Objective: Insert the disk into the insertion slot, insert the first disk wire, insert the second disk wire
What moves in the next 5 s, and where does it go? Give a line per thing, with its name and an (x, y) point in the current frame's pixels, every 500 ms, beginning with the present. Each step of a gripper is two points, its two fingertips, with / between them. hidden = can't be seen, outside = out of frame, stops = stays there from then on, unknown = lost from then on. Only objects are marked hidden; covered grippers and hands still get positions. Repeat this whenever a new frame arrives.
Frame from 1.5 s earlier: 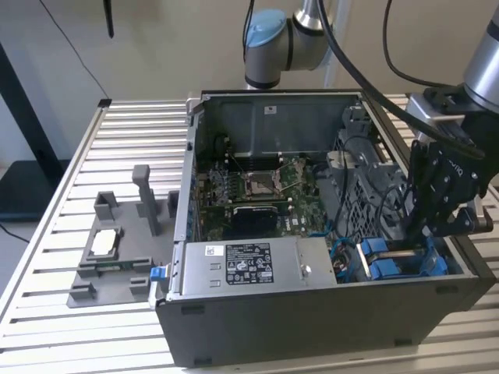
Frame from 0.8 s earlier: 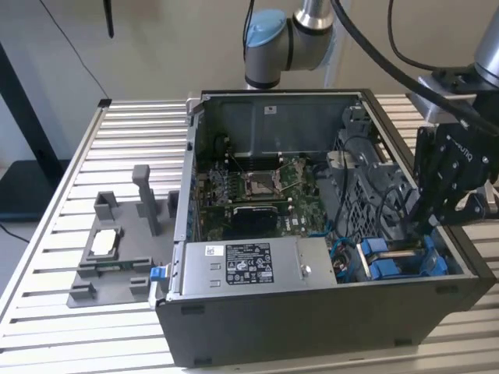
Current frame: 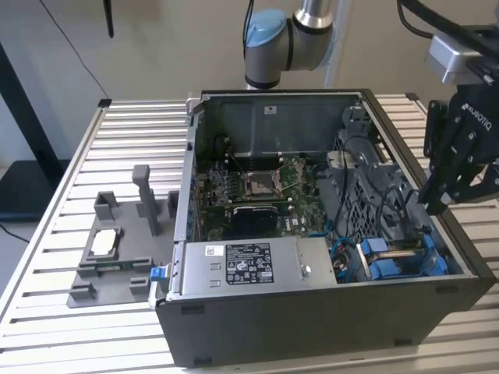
black Robotiq gripper: (431, 213)/(422, 201) (431, 211)/(422, 199) (431, 209)/(422, 197) (431, 206)/(422, 194) (431, 204)/(423, 192) (429, 204)/(421, 192) stops

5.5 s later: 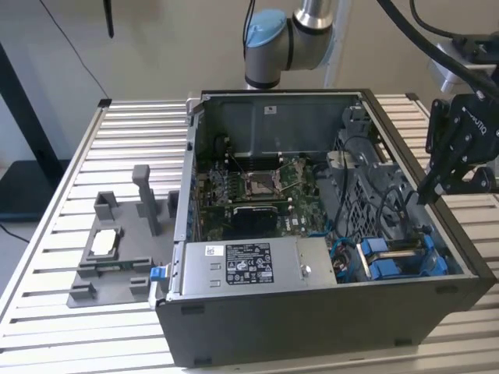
black disk cable with connector: (399, 206) (399, 206) (399, 206) (397, 205) (394, 203) (392, 201) (389, 200) (388, 200) (386, 201) (385, 202) (382, 200)
black Robotiq gripper: (423, 203)/(419, 196) (422, 202)/(419, 196) (421, 201)/(418, 196) (418, 199)/(415, 193) (414, 196)/(411, 190) (411, 193)/(408, 188) (408, 192)/(404, 186) (406, 192)/(403, 187) (405, 195)/(402, 190) (404, 198)/(400, 192) (399, 195)/(396, 189)

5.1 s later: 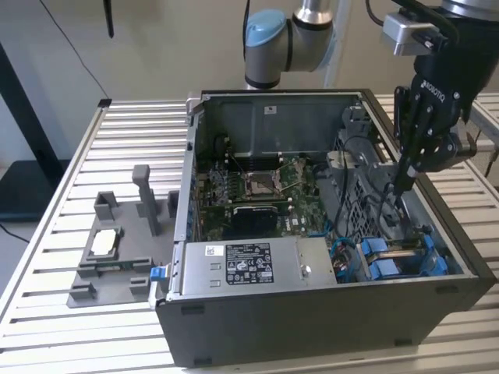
black disk cable with connector: (381, 199) (378, 199) (377, 201) (378, 205) (380, 209) (380, 210) (380, 211) stops
black Robotiq gripper: (398, 194)/(395, 189) (392, 195)/(389, 190) (389, 198)/(386, 193) (392, 205)/(389, 200) (395, 212)/(391, 206) (395, 215)/(392, 210) (396, 218)/(393, 213) (397, 221)/(394, 216) (399, 224)/(396, 218) stops

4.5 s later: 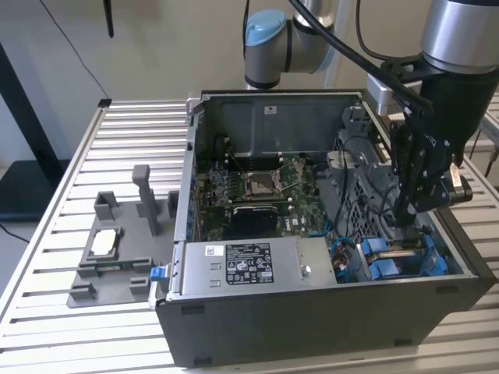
black Robotiq gripper: (400, 227)/(397, 221) (400, 227)/(397, 222) (400, 228)/(397, 223) (401, 229)/(397, 224) (401, 230)/(398, 224) (401, 232)/(397, 226) (400, 234)/(397, 229) (400, 237)/(397, 231) (400, 239)/(397, 233) stops

